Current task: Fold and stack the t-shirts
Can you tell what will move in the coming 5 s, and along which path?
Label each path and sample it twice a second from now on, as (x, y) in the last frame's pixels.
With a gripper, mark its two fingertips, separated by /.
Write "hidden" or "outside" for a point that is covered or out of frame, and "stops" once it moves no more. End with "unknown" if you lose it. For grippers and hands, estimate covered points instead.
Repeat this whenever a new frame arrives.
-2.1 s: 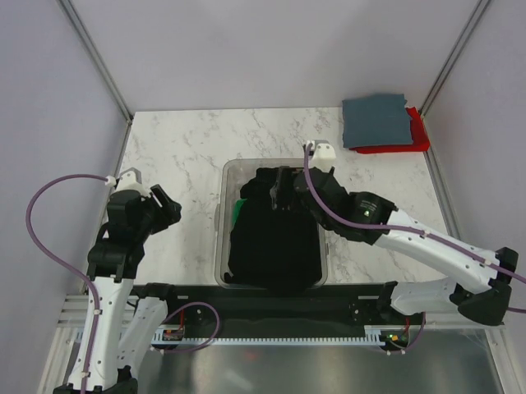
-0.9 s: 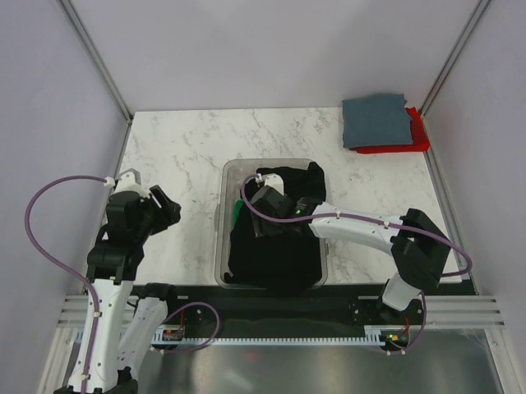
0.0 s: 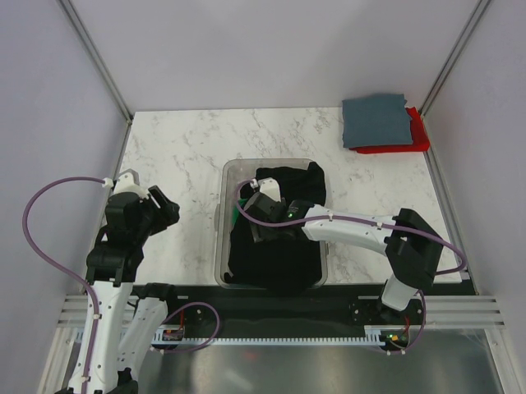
black t-shirt with blue star print: (276, 229) (276, 229) (275, 228) (270, 218) (293, 197) (318, 183) (312, 193) (299, 208) (288, 221) (285, 206) (306, 158)
green t-shirt: (243, 213) (243, 213) (242, 213) (301, 217) (322, 222) (343, 232) (327, 218) (302, 200) (279, 182) (274, 187) (251, 213)
plain black t-shirt: hidden hidden hidden (274, 254) (289, 255) (306, 256) (303, 254) (295, 251) (288, 249) (287, 249) (283, 248)
clear plastic bin: (271, 223) (271, 223) (271, 223) (271, 223) (288, 227) (307, 232) stops
robot's right gripper: (257, 233)/(276, 228) (255, 236)/(270, 231) (258, 230)/(258, 230) (270, 178)/(270, 178) (405, 147)/(405, 147) (337, 113)/(337, 113) (318, 166)/(351, 161) (268, 226)/(297, 219) (267, 242)/(278, 239) (256, 212)/(256, 212) (362, 47)/(362, 47)

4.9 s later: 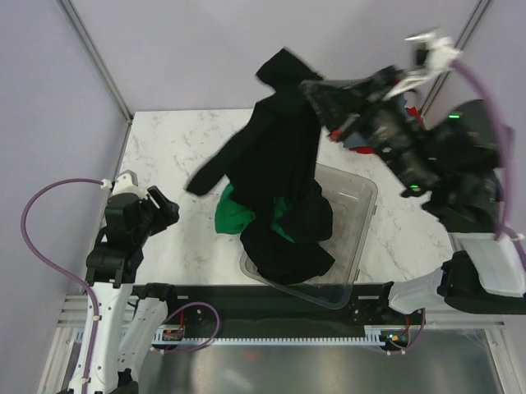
black t-shirt with blue star print: (273, 149) (438, 193) (423, 221) (385, 238) (378, 244) (390, 226) (397, 221) (400, 220) (396, 227) (391, 230) (381, 231)
green t-shirt: (248, 213) (261, 209) (261, 209) (261, 209) (265, 207) (273, 194) (301, 229) (327, 251) (322, 235) (309, 233) (269, 226)
plain black t-shirt: (284, 249) (275, 245) (275, 245) (275, 245) (277, 245) (270, 226) (281, 239) (291, 248) (293, 244) (279, 242) (237, 238)
clear plastic bin: (311, 232) (311, 232) (311, 232) (311, 232) (311, 232) (311, 232) (311, 232) (311, 232) (311, 232) (297, 230) (255, 223)
robot's left gripper: (159, 213)/(176, 205) (159, 213)/(177, 205) (176, 213)/(194, 205) (208, 229)/(227, 222) (224, 217)/(224, 217) (236, 152)/(236, 152) (330, 227)/(330, 227) (305, 221)/(325, 237) (232, 216)/(252, 222) (254, 232)/(254, 232) (203, 218)/(203, 218)
robot's right gripper: (304, 80)/(304, 80) outside (451, 113)/(451, 113) (358, 162)/(358, 162) (332, 186)/(332, 186) (425, 139)/(425, 139) (451, 130)/(451, 130) (448, 139)/(448, 139) (426, 149)/(426, 149) (417, 153)/(417, 153) (406, 160)/(406, 160)

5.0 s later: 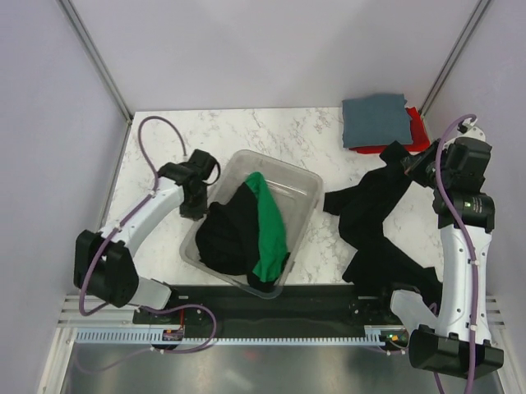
black t-shirt with blue star print: (381, 231) (381, 234) (381, 234) (381, 235) (378, 235) (359, 223) (318, 197) (285, 176) (296, 186) stops
green t-shirt: (266, 226) (225, 209) (224, 209) (195, 213) (153, 225) (151, 226) (146, 226) (143, 226) stops
plain black t-shirt: (234, 238) (200, 230) (200, 230) (172, 235) (131, 246) (127, 247) (121, 247) (117, 248) stops
clear plastic bin: (252, 222) (210, 207) (210, 207) (179, 215) (136, 230) (135, 230) (129, 229) stops
robot's left gripper: (196, 219)/(196, 219) (165, 207)/(186, 204) (253, 205)/(270, 208) (230, 218)/(231, 219) (175, 228)/(188, 225) (172, 208)/(196, 200) (202, 220)/(222, 214) (166, 223)/(184, 214) (228, 233)/(245, 231) (261, 229)/(277, 228) (283, 217)/(283, 217)
robot's right gripper: (406, 160)/(406, 160) (398, 162)/(398, 162) (396, 164)/(396, 164) (391, 169)/(391, 169) (385, 170)/(385, 170) (290, 140)/(290, 140) (311, 51)/(311, 51) (365, 157)/(365, 157) (358, 169)/(358, 169) (362, 192)/(362, 192) (360, 198)/(360, 198)

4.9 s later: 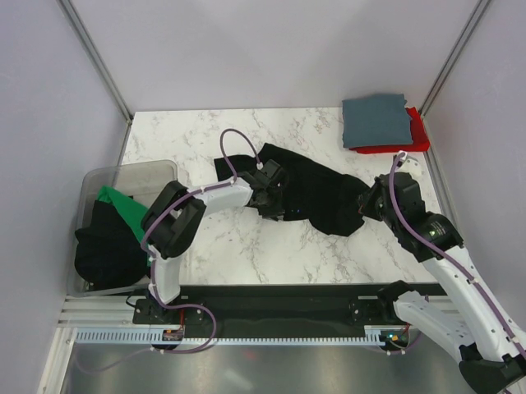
black t-shirt with blue star print: (296, 189) (297, 181) (278, 199) (281, 236) (286, 238) (286, 239) (284, 219) (281, 200) stops
robot's left gripper: (278, 219)/(282, 219) (271, 188)/(271, 188) (194, 162)/(194, 162) (206, 209)/(206, 209) (198, 219)/(198, 219) (198, 229)/(198, 229) (187, 226)/(187, 226) (187, 219)/(187, 219) (194, 232)/(194, 232) (192, 237)/(192, 237) (189, 237)/(189, 237)
robot's right gripper: (360, 198)/(360, 198) (372, 169)/(372, 169) (401, 167)/(401, 167) (366, 198)/(392, 212) (364, 223)/(385, 236) (323, 224)/(338, 234) (299, 202)/(313, 210) (298, 144)/(313, 153) (354, 168)/(372, 176) (360, 194)/(375, 201) (361, 193)/(373, 200)

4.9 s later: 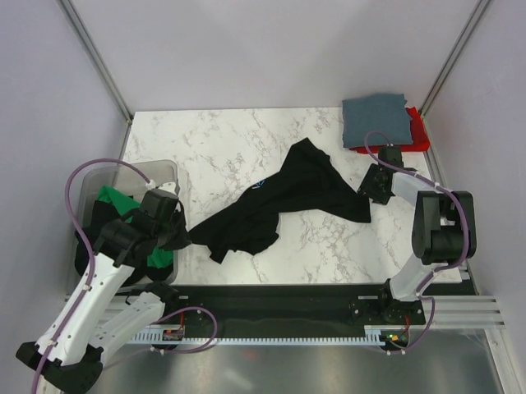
black t-shirt with blue star print: (281, 200) (281, 200) (277, 198) (275, 186) (285, 228) (275, 274) (278, 269) (287, 250) (288, 248) (285, 245) (279, 214)
robot's left gripper: (189, 239)/(189, 239) (187, 238)/(187, 238) (187, 216)/(187, 216) (169, 140)/(169, 140) (61, 143)/(61, 143) outside (198, 39)/(198, 39) (225, 140)/(244, 133) (205, 163)/(227, 157) (211, 201)/(232, 194) (219, 154)/(237, 146)
robot's right gripper: (361, 194)/(373, 201) (364, 194)/(366, 195) (368, 186)/(368, 186) (418, 103)/(418, 103) outside outside (448, 90)/(448, 90) (377, 129)/(403, 141) (343, 163)/(368, 174) (315, 185)/(337, 192) (309, 146)/(329, 155)

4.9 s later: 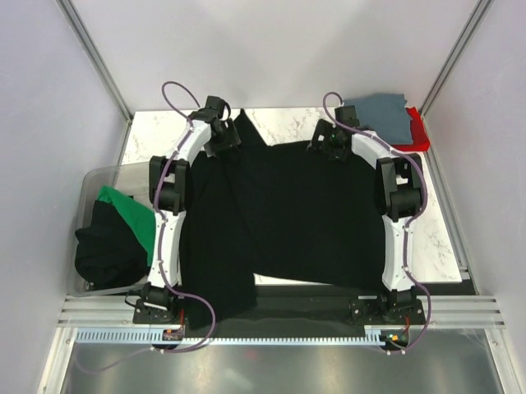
black t-shirt with blue star print: (279, 214) (278, 212) (278, 211) (284, 208) (289, 206) (289, 206) (289, 206) (289, 206) (288, 202) (286, 199) (284, 196)
robot's left gripper: (220, 158)/(238, 150) (201, 163)/(221, 153) (191, 228)/(211, 217) (194, 230)/(213, 220) (212, 261)/(233, 257) (208, 304)/(229, 306) (216, 314)/(226, 314) (228, 314)/(228, 314) (231, 284)/(231, 284) (226, 273)/(226, 273) (226, 273)/(226, 273)
robot's right gripper: (309, 150)/(329, 158) (303, 145)/(324, 152) (320, 205)/(344, 214) (342, 189)/(363, 201) (352, 182)/(374, 194) (355, 184)/(380, 196) (361, 203)/(386, 218) (361, 208)/(385, 223) (338, 228)/(361, 241) (339, 192)/(362, 203) (363, 230)/(383, 246)

